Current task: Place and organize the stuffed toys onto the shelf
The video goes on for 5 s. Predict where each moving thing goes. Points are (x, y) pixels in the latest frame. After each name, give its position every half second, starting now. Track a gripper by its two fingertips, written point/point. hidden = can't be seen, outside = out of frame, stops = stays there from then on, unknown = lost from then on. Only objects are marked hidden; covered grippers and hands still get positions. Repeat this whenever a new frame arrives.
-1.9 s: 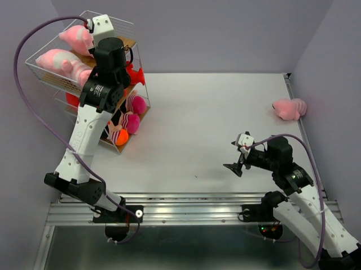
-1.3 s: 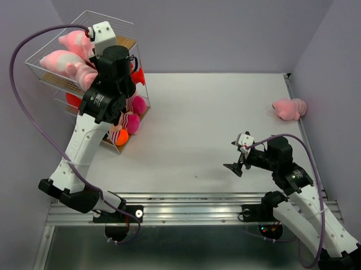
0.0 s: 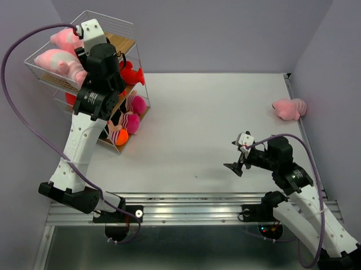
pink striped plush toy: (81, 48) (82, 48) (83, 47) (85, 47) (86, 45) stops
robot's left gripper: (88, 61)/(102, 55) (88, 58)/(106, 51) (86, 56)/(107, 47) (82, 52)/(105, 42) (80, 50)/(104, 41) (89, 48)/(116, 44) (85, 38)/(113, 33) (75, 30)/(102, 20) (47, 72)/(64, 57) (77, 81)/(90, 66) (69, 77)/(83, 61)

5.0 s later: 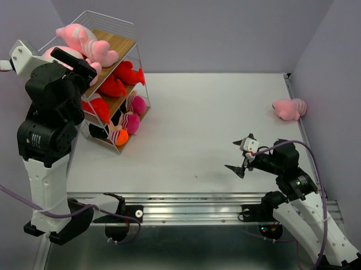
robot's left gripper: (70, 77)/(84, 61) (49, 82)/(64, 64) (56, 73)/(69, 57) (58, 69)/(62, 63) (57, 64)/(57, 64) (54, 62)/(54, 62) (46, 60)/(46, 60) (53, 62)/(53, 62) (58, 59)/(58, 59) (47, 66)/(60, 53) (42, 70)/(67, 54)

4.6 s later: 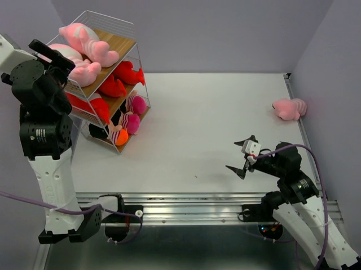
pink striped plush toy: (289, 109) (289, 109) (289, 109) (290, 109) (291, 109) (292, 109) (272, 98) (247, 114) (232, 133) (221, 152) (215, 162)
robot's left gripper: (39, 69)/(57, 51) (70, 70)/(96, 65) (139, 97)/(155, 104) (169, 125)/(185, 133) (184, 145)/(201, 154) (180, 148)/(197, 154) (186, 140)/(203, 150) (196, 130)/(213, 144) (220, 127)/(233, 147) (197, 125)/(206, 146) (208, 144)/(209, 166)
robot's right gripper: (225, 165)/(233, 143) (225, 157)/(235, 139) (241, 121)/(260, 113) (272, 115)/(291, 105) (275, 117)/(291, 106) (287, 108)/(287, 108) (276, 94)/(276, 94) (252, 111)/(252, 111) (241, 133)/(241, 133) (230, 151)/(230, 150) (221, 160)/(221, 159)

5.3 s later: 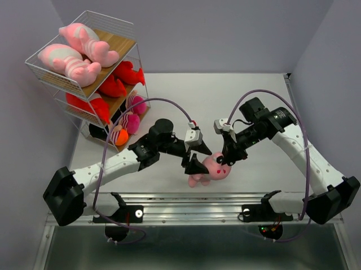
pink striped plush toy: (211, 169) (210, 169) (205, 150) (207, 137) (210, 140) (211, 138) (213, 131) (215, 130) (217, 135) stops
robot's left gripper: (212, 155)/(210, 172) (211, 165)/(211, 165) (197, 140)/(197, 140) (204, 129)/(204, 129) (206, 133)/(206, 133) (195, 133)/(207, 132) (195, 134)/(208, 144) (207, 136)/(219, 147) (212, 134)/(221, 148) (221, 138)/(228, 154) (223, 143)/(225, 148)
robot's right gripper: (219, 163)/(219, 163) (222, 166)/(219, 154) (224, 145)/(230, 126) (218, 150)/(221, 128) (214, 143)/(216, 126) (214, 133)/(215, 132) (218, 124)/(218, 123) (219, 126)/(219, 125) (219, 130)/(219, 129) stops

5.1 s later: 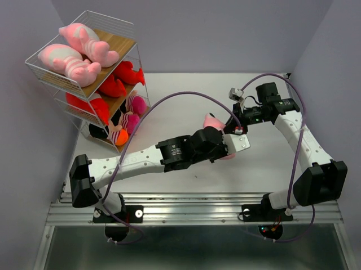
pink striped plush toy: (218, 136) (205, 136) (184, 89) (146, 32) (112, 12) (107, 14) (101, 16) (100, 21) (101, 25) (103, 27) (103, 27)
robot's left gripper: (225, 145)/(225, 145) (217, 138)/(217, 138) (203, 95)/(203, 95) (169, 36)/(169, 36) (137, 16)/(137, 16) (128, 11)/(128, 11) (124, 21)/(124, 21) (120, 32)/(120, 32) (112, 26)/(124, 37) (109, 21)/(126, 35) (102, 8)/(130, 26)
robot's right gripper: (220, 133)/(220, 132) (222, 131)/(228, 116) (228, 127)/(240, 117) (224, 145)/(233, 137) stops

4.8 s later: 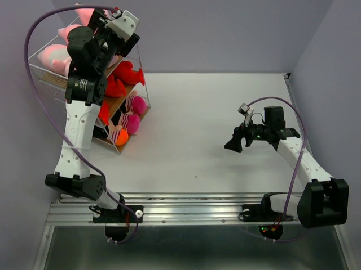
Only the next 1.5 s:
robot's left gripper: (107, 16)/(128, 31) outside/(118, 15) (51, 26)/(90, 30) (129, 121)/(147, 127)
robot's right gripper: (224, 146)/(232, 135) (224, 146)/(232, 135) (225, 145)/(233, 134) (237, 130)/(253, 121)

